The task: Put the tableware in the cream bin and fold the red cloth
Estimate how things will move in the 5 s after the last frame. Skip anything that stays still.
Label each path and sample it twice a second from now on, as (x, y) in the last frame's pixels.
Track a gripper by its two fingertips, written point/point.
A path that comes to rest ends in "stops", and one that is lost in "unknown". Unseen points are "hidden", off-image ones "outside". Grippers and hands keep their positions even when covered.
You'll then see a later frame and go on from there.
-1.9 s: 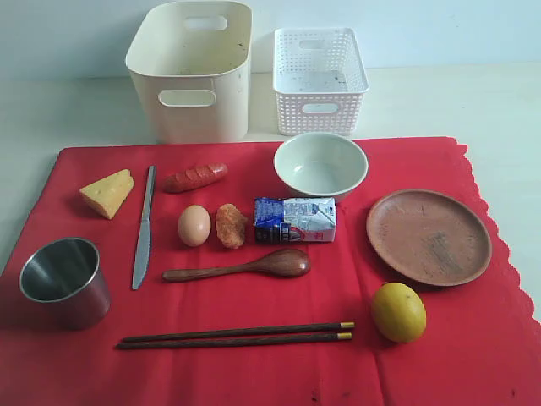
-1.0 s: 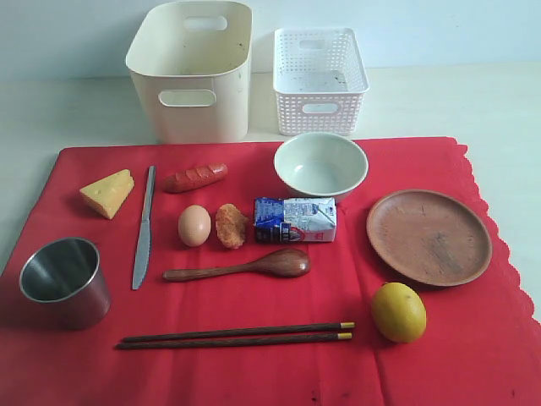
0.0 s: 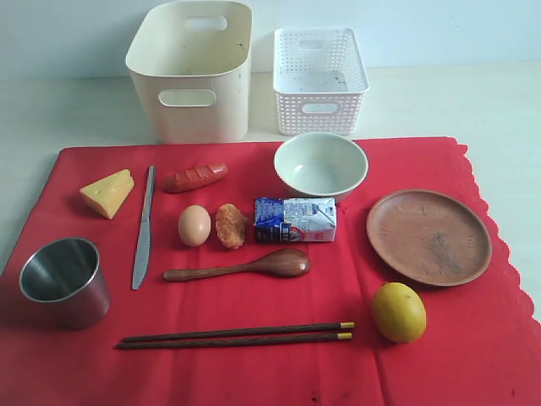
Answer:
robot's right gripper: outside outside outside outside (299, 54)/(300, 54) (313, 42)/(313, 42) (282, 89)/(282, 89) (184, 153)/(197, 136) (177, 192)/(196, 160) (188, 193)/(199, 172) (191, 191)/(199, 174)

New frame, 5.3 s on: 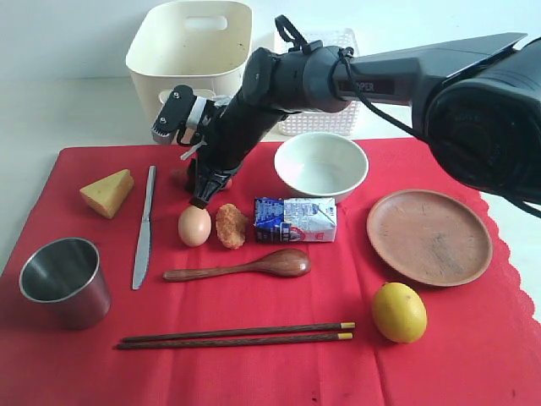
red sausage: (201, 179) (210, 93) (302, 24) (333, 54) (332, 69) (324, 95) stops
robot's right gripper: (191, 192)/(199, 174) (167, 98)/(178, 78) (303, 32)/(321, 24) (315, 59)/(334, 52) (315, 63)/(335, 57) (310, 63)/(340, 58) (302, 19)/(333, 14) (318, 16)/(326, 14) (305, 68)/(305, 68) (210, 118)/(210, 118) (175, 199)/(175, 198)

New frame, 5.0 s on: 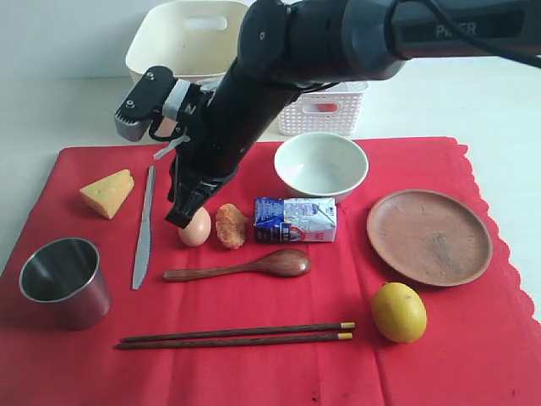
brown egg: (194, 226) (194, 226) hidden hidden hidden hidden hidden hidden hidden hidden (326, 110)
robot's right gripper: (175, 199)/(175, 198) (162, 224)/(190, 186) (175, 253)/(202, 212) (179, 249)/(200, 216) (166, 235)/(190, 203) (156, 158)/(185, 127) (254, 62)/(287, 43) (291, 37)/(328, 24) (317, 61)/(353, 56) (323, 62)/(360, 59) (319, 55)/(363, 52)

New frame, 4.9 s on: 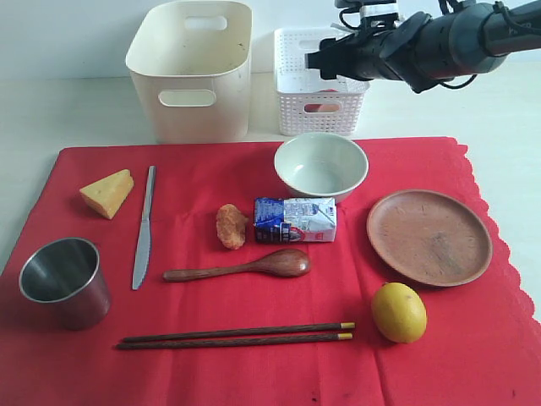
fried chicken nugget: (231, 226) (231, 226) (231, 226) (231, 226) (231, 226) (233, 225) (233, 209) (229, 185) (237, 156) (285, 114) (301, 74)
robot's right gripper: (321, 60)/(364, 57) (304, 46)/(332, 34) (258, 110)/(258, 110) (209, 172)/(228, 150) (209, 229)/(234, 190) (217, 238)/(236, 210) (219, 235)/(234, 212) (209, 207)/(226, 184) (208, 170)/(225, 146) (273, 116)/(292, 97) (316, 43)/(340, 32)

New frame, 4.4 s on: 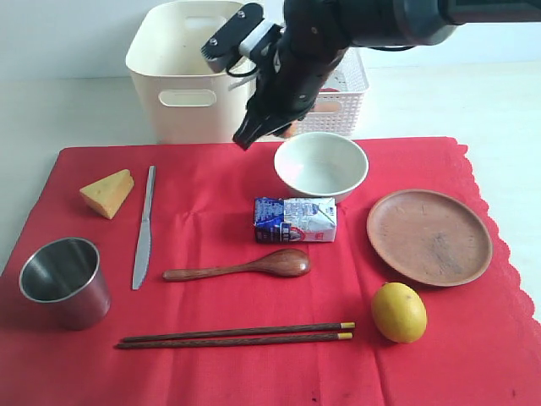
fried chicken nugget: (281, 122) (298, 82) (315, 43) (303, 61) (294, 87) (294, 88) (294, 88) (294, 88) hidden (294, 88) (294, 88)
robot's right gripper: (260, 129)/(279, 110) (312, 54)/(335, 42) (304, 39)/(327, 30) (301, 60)/(338, 50) (298, 65)/(343, 52) (308, 55)/(356, 42) (247, 59)/(272, 41) (164, 91)/(196, 63) (77, 169)/(119, 130) (77, 216)/(124, 165) (80, 214)/(122, 168)

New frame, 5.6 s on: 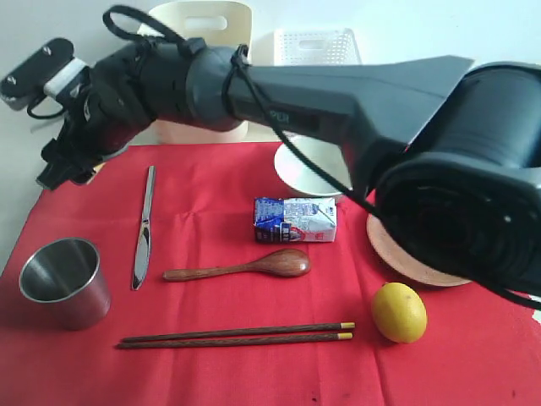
red sausage: hidden hidden (320, 99) (320, 99) (320, 99) (317, 97) (312, 94) (310, 90) stops
yellow cheese wedge: (87, 160) (187, 79) (304, 27) (326, 67) (331, 67) (331, 76) (332, 90) (333, 94) stops
robot's right gripper: (63, 166)/(103, 127) (140, 34)/outside (291, 30)/(336, 11) (303, 68)/(344, 50) (306, 63)/(349, 52) (308, 60)/(352, 50) (306, 60)/(354, 48) (334, 57)/(368, 47) (390, 29)/(390, 29) (428, 31)/(428, 31) (459, 35)/(460, 35)

